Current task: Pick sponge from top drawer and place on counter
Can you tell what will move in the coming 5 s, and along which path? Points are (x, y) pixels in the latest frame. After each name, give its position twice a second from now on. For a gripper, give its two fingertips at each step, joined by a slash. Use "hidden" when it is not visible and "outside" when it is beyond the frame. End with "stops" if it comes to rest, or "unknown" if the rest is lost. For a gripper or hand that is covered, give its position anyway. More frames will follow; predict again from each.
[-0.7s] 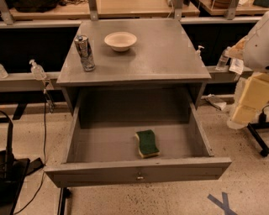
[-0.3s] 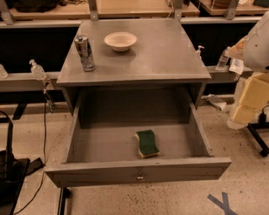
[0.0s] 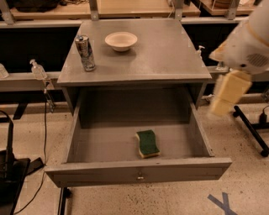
robot gripper with yellow fingers: (214, 117)/(212, 104) (172, 119)/(172, 106) (157, 121)/(159, 107) (152, 125)/(159, 108) (143, 135)/(158, 112) (134, 144)/(157, 115) (127, 142)/(157, 115) (128, 141)/(160, 115) (131, 143)/(167, 121) (132, 148)/(173, 131) (133, 149)/(170, 137)

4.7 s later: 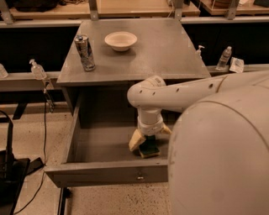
green and yellow sponge: (148, 144) (148, 144) (148, 144) (148, 144) (148, 141) (152, 129) (152, 113) (151, 95) (149, 77) (153, 64) (156, 56)
robot gripper with yellow fingers: (131, 149)/(173, 135) (134, 149)/(168, 138) (136, 149)/(162, 141) (138, 149)/(159, 143) (138, 146)/(159, 141) (143, 133)/(163, 128) (144, 117)/(164, 112) (142, 100)/(163, 94) (140, 82)/(161, 76) (144, 70)/(165, 65) (146, 62)/(167, 59)

